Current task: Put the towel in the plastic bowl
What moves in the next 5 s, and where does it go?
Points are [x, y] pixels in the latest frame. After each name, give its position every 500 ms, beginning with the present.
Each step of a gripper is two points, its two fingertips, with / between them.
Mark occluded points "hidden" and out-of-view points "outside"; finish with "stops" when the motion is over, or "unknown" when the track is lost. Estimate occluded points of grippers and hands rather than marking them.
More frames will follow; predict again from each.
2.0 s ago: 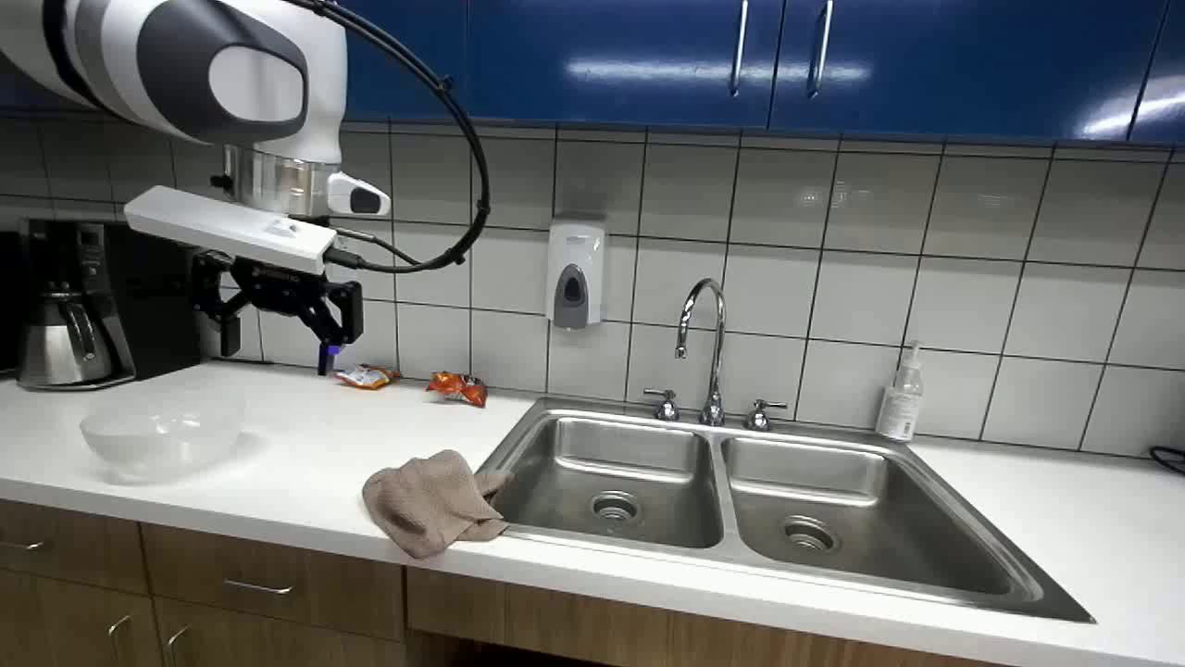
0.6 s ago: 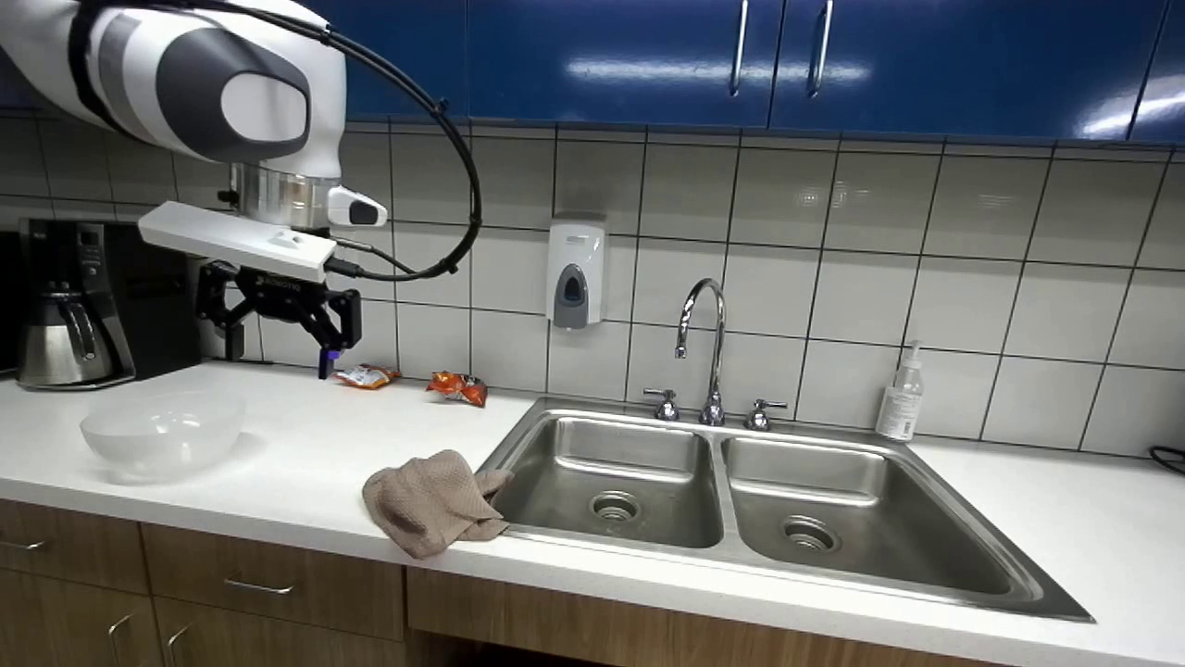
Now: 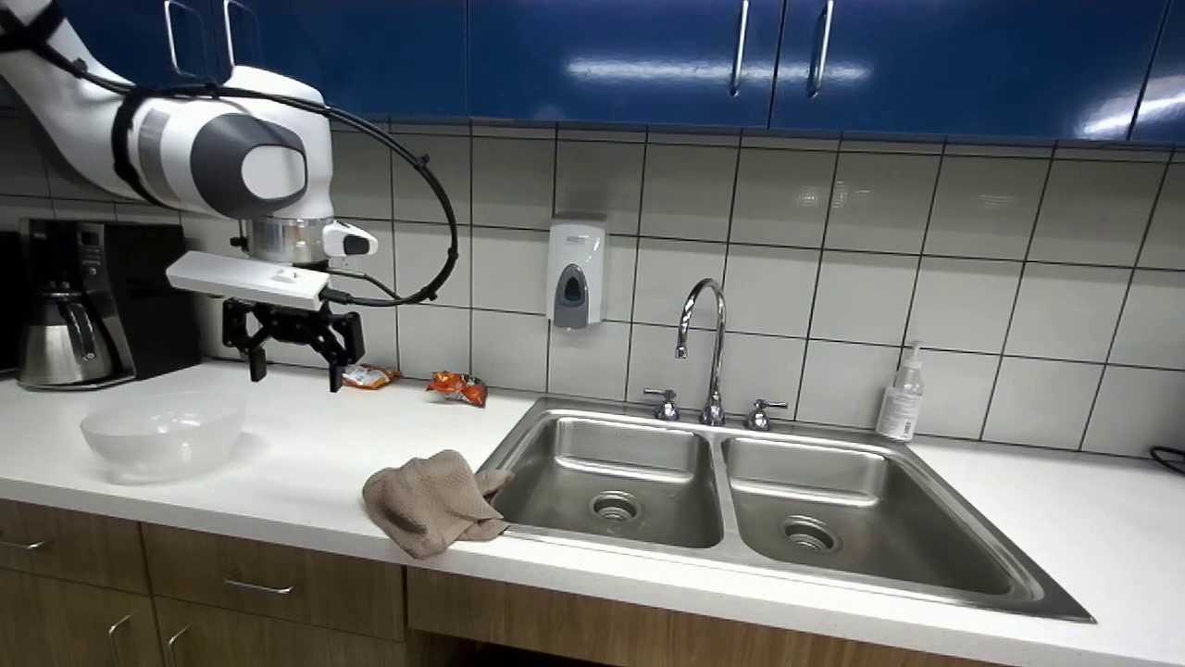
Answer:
brown towel: [433, 502] [433, 502] [433, 502] [433, 502] [433, 502] [433, 503] [433, 504] [433, 503] [432, 498] [426, 467] [399, 419]
gripper: [334, 388]/[261, 381] [385, 393]/[322, 390] [421, 403]/[363, 400] [436, 441]/[380, 436] [445, 465]/[391, 460] [446, 477]/[392, 472] [443, 491]/[389, 485] [431, 496]/[400, 492] [417, 494]/[413, 494] [414, 445]/[410, 445] [390, 396]/[386, 395]

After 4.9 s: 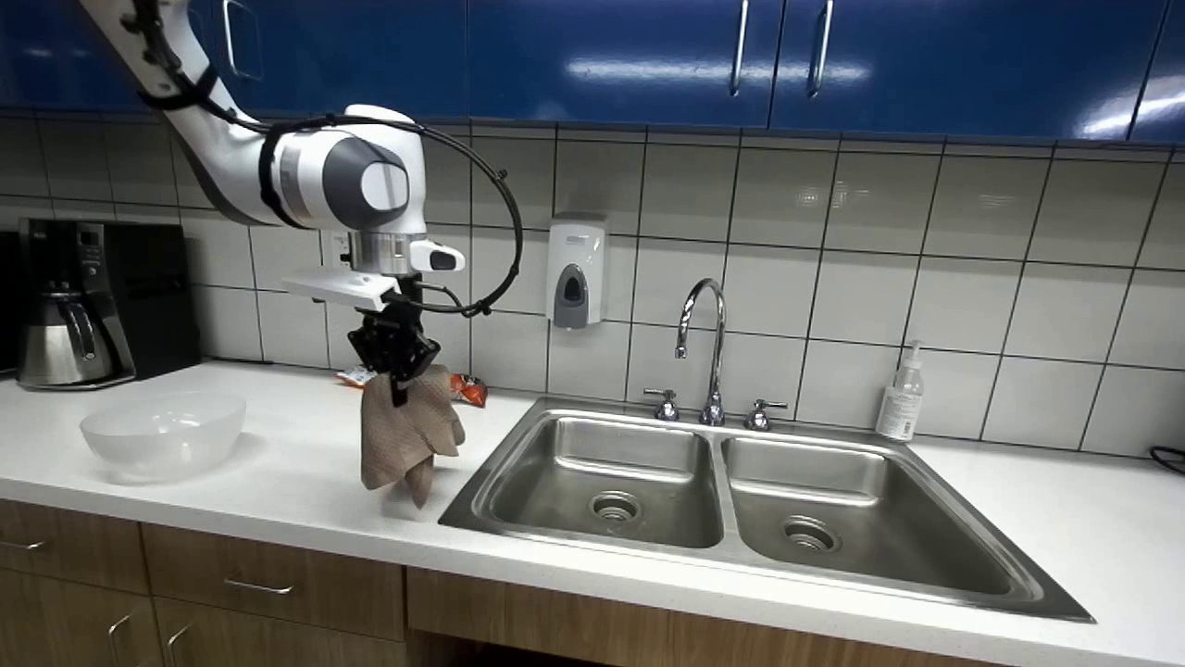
brown towel: [407, 428] [374, 393] [324, 367] [288, 341] [246, 317] [196, 320] [157, 330] [139, 345] [135, 374] [149, 394] [162, 412]
gripper: [398, 405]/[394, 404] [364, 369]/[360, 368] [315, 342]/[310, 341] [280, 313]/[275, 312] [239, 285]/[233, 285] [185, 280]/[178, 279] [155, 296]/[149, 296] [137, 311]/[131, 311] [137, 343]/[131, 343] [168, 357]/[162, 357] [177, 385]/[172, 385]

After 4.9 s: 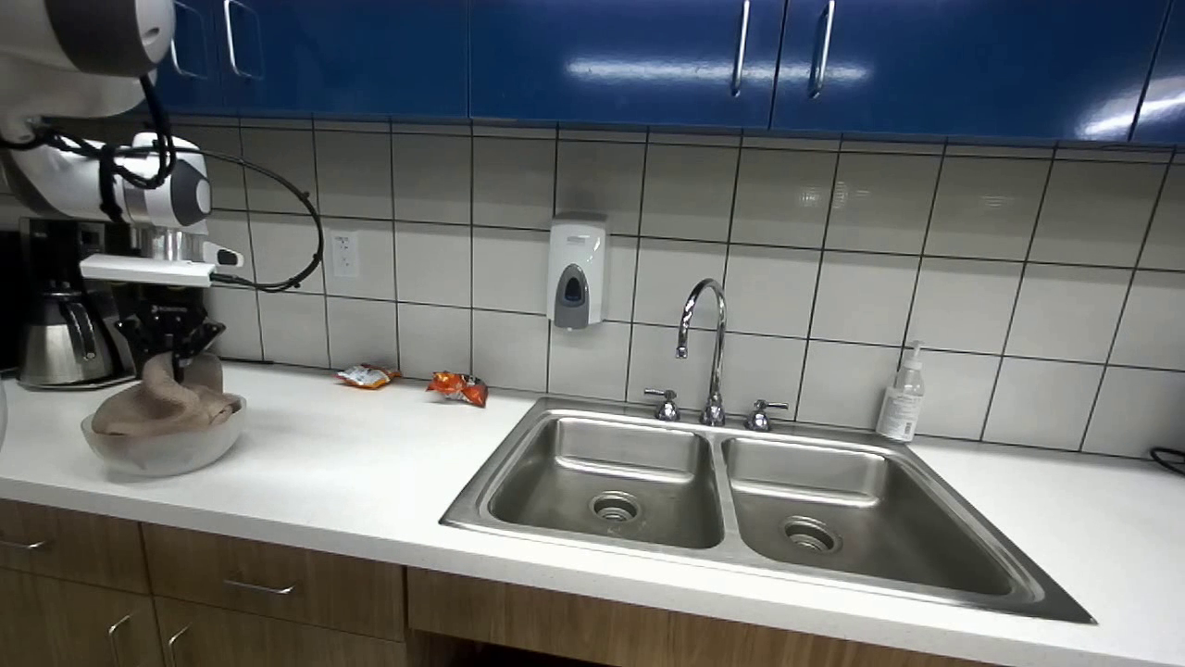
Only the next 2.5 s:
gripper: [178, 382]/[173, 382] [172, 399]/[164, 399] [196, 397]/[148, 397] [236, 365]/[169, 366] [294, 355]/[228, 355] [349, 362]/[286, 360]

